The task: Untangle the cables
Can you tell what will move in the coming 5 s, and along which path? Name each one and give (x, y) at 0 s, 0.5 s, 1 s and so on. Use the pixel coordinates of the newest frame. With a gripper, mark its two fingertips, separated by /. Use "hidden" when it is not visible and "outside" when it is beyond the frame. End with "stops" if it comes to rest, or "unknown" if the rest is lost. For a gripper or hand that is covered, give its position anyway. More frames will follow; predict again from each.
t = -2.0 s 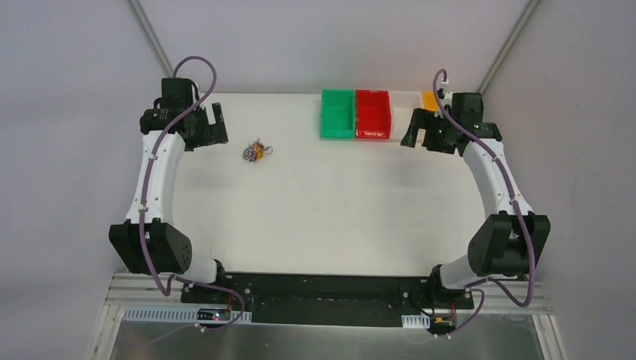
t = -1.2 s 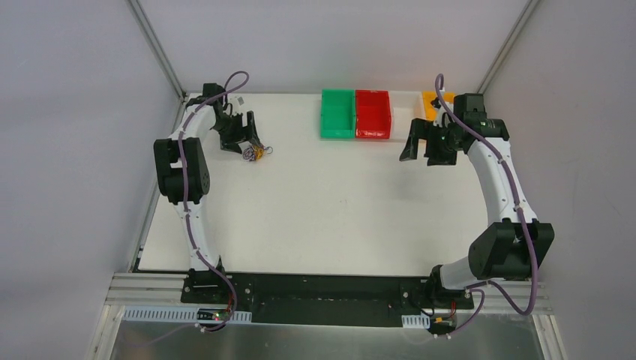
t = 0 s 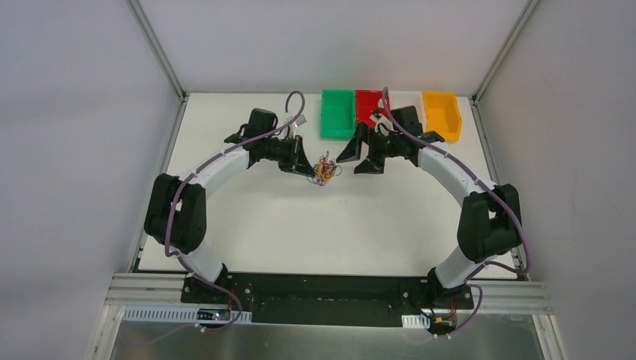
dark blue cable: (322, 174) (326, 173) (316, 169) (307, 181) (316, 187) (307, 191) (308, 191) (313, 189) (295, 182) (309, 178) (318, 181)
red cable: (324, 169) (329, 170) (351, 172) (371, 187) (364, 192) (363, 193) (360, 194) (337, 187) (257, 172) (298, 157) (321, 172)
yellow cable: (325, 170) (333, 172) (370, 175) (392, 188) (378, 193) (375, 200) (376, 200) (385, 196) (422, 203) (375, 205) (374, 206)
yellow cable: (324, 169) (331, 171) (359, 170) (377, 185) (371, 190) (370, 193) (367, 192) (348, 186) (310, 184) (325, 194) (330, 195)
robot's left gripper: (315, 173)/(315, 173) (316, 174)/(317, 174) (257, 161)/(258, 160) (227, 174)/(227, 173) (244, 176)/(250, 174) (308, 170)/(321, 173) (350, 188)/(364, 189) (312, 175)/(312, 175) (232, 163)/(233, 163) (294, 136)/(294, 136) (318, 137)/(319, 136)
robot's right gripper: (337, 160)/(354, 171) (340, 168)/(340, 168) (385, 171)/(385, 171) (422, 180)/(422, 180) (388, 175)/(393, 177) (386, 188)/(400, 196) (370, 194)/(379, 201) (405, 196)/(405, 196) (433, 190)/(433, 190) (376, 151)/(393, 155) (320, 156)/(324, 155)

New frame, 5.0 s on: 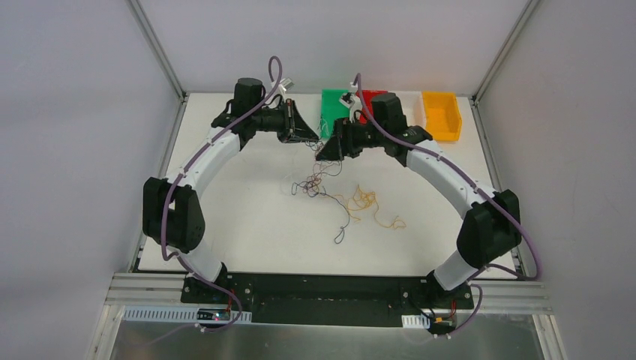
dark blue cable: (319, 182) (298, 173) (302, 183) (302, 184) (304, 190) (302, 191) (289, 185) (286, 181) (298, 182) (302, 183) (295, 183)
red cable: (319, 172) (346, 166) (358, 178) (362, 183) (362, 183) (359, 182) (352, 179) (348, 178) (350, 179) stops
yellow cable: (374, 206) (374, 206) (374, 206) (374, 206) (374, 206) (367, 203) (350, 192) (363, 185) (370, 180) (372, 183) (392, 160)
yellow cable: (330, 195) (332, 194) (332, 194) (332, 194) (332, 194) (325, 192) (306, 188) (297, 190) (312, 187) (315, 190) (299, 192)
robot's left gripper: (318, 137)/(318, 136) (251, 130)/(251, 130) (241, 147)/(241, 146) (270, 145)/(272, 145) (311, 171)/(323, 180) (356, 194)/(368, 197) (309, 176)/(310, 176) (271, 181)/(273, 180) (265, 184)/(273, 184) (323, 175)/(333, 189) (294, 191)/(295, 194)
robot's right gripper: (318, 157)/(327, 154) (376, 157)/(376, 157) (392, 174)/(408, 175) (361, 177)/(375, 172) (390, 207)/(404, 206) (390, 226)/(401, 223) (424, 219)/(424, 219) (451, 191)/(451, 191) (457, 177)/(457, 177) (447, 185)/(447, 185) (504, 127)/(504, 127)

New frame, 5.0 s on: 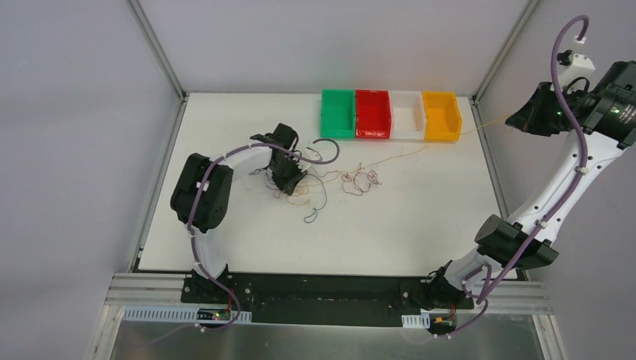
dark blue cable: (294, 183) (284, 183) (271, 185) (267, 185) (263, 184) (263, 184) (263, 184) (266, 185) (262, 184) (255, 186) (255, 186)
red cable: (354, 180) (340, 179) (323, 177) (322, 177) (320, 175) (320, 175) (320, 175) (321, 175) (313, 174) (288, 181) (288, 181)
yellow cable: (394, 158) (391, 152) (404, 150) (440, 148) (466, 166) (393, 181) (389, 209) (389, 214) (394, 212) (420, 194) (412, 212)
yellow cable: (297, 192) (280, 190) (282, 192) (289, 192) (321, 197) (322, 195) (322, 195) (322, 194) (305, 195) (260, 205) (260, 205)
robot's left gripper: (287, 191)/(289, 194) (266, 191)/(269, 195) (255, 191)/(262, 200) (248, 190)/(257, 200) (242, 189)/(250, 199) (246, 189)/(255, 197) (282, 178)/(293, 185) (306, 188)/(318, 188) (299, 191)/(299, 191) (262, 195)/(262, 195) (264, 195)/(264, 195)
robot's right gripper: (508, 122)/(508, 122) (537, 104)/(537, 104) (549, 115)/(549, 115) (613, 100)/(613, 100) (625, 92)/(625, 92) (430, 161)/(432, 161) (383, 178)/(401, 174) (357, 185)/(370, 181) (386, 169)/(386, 169) (435, 131)/(435, 131) (418, 202)/(428, 202)

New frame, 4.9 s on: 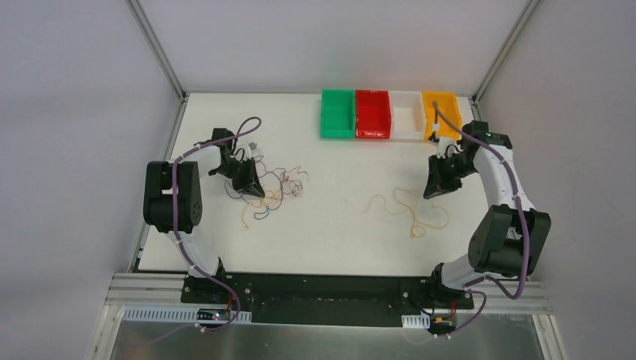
dark blue cable: (255, 186) (255, 186) (254, 186) (253, 185) (252, 184) (251, 184) (251, 184) (251, 184) (251, 184) (268, 184) (269, 184)
red cable: (288, 181) (288, 181) (288, 181) (288, 181) (288, 181) (288, 181) (288, 181) (288, 181) (288, 182) (315, 182) (317, 182)
yellow cable: (411, 212) (413, 215) (413, 215) (414, 214) (456, 135) (462, 109) (444, 110) (441, 116) (441, 116) hidden (441, 116)
yellow cable: (260, 205) (260, 205) (261, 205) (261, 204) (261, 203) (261, 203) (261, 203) (261, 203) (263, 205) (303, 196) (307, 195)
robot's left gripper: (264, 195)/(264, 194) (264, 193)/(265, 193) (265, 192)/(270, 192) (261, 188)/(273, 187) (263, 161)/(278, 164) (263, 147)/(282, 151) (260, 147)/(280, 152) (262, 154)/(282, 158) (286, 195)/(292, 195) (294, 176)/(307, 178) (292, 189)/(299, 190)
robot's right gripper: (424, 196)/(426, 196) (409, 203)/(432, 199) (406, 195)/(431, 192) (406, 199)/(416, 197) (445, 120)/(445, 120) (469, 73)/(469, 73) (444, 82)/(444, 82) (440, 93)/(455, 100) (435, 95)/(456, 104) (390, 159)/(405, 164) (347, 175)/(354, 176)

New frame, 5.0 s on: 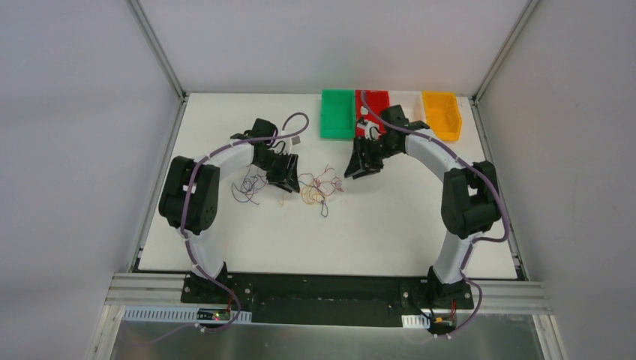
yellow cable: (307, 195) (309, 194) (300, 191) (288, 147) (318, 162) (328, 170) (327, 183) (326, 203) stops
robot's left gripper: (292, 189)/(299, 190) (306, 190)/(314, 191) (285, 176)/(286, 176) (274, 127)/(274, 127) (318, 158)/(318, 158) (327, 158)/(327, 159) (323, 154)/(323, 154) (299, 150)/(303, 152) (273, 155)/(279, 154) stops
robot's right gripper: (346, 176)/(353, 177) (333, 184)/(336, 184) (339, 189)/(342, 190) (344, 184)/(359, 184) (340, 133)/(352, 131) (331, 143)/(337, 144) (351, 126)/(351, 126) (351, 158)/(362, 157) (328, 203)/(339, 198) (337, 215)/(344, 202) (333, 212)/(331, 195)

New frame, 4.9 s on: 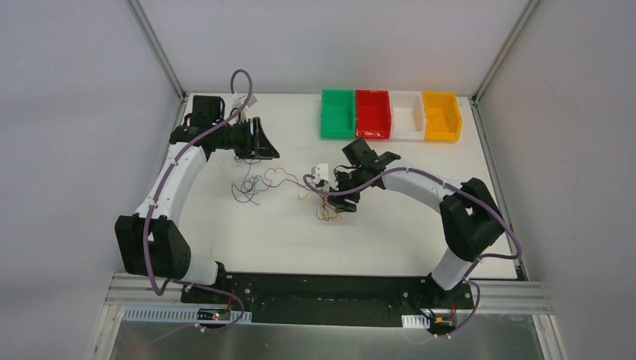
dark blue cable: (270, 183) (270, 183) (270, 183) (270, 183) (270, 183) (270, 183) (270, 183) (270, 183) (270, 183) (264, 179) (258, 174)
red cable: (318, 193) (318, 193) (318, 193) (319, 191) (319, 191) (319, 191) (319, 191) (319, 191) (319, 191) (305, 167) (290, 141)
yellow cable: (326, 205) (326, 205) (326, 205) (343, 150) (423, 119) (442, 115) stops
robot's left gripper: (273, 155)/(279, 154) (273, 157)/(279, 156) (273, 157)/(279, 156) (272, 154)/(280, 153) (268, 149)/(281, 148) (266, 152)/(281, 151) (263, 159)/(278, 164) (287, 169)/(296, 169) (325, 182)/(334, 180) (333, 173)/(333, 173) (307, 85)/(307, 85)
robot's right gripper: (335, 211)/(334, 195) (328, 211)/(326, 199) (327, 205)/(327, 205) (339, 133)/(339, 133) (430, 96)/(430, 96) (444, 106)/(445, 106) (416, 112)/(433, 105) (341, 173)/(354, 170) (336, 184)/(348, 185) (337, 189)/(346, 190) (339, 190)/(346, 190)

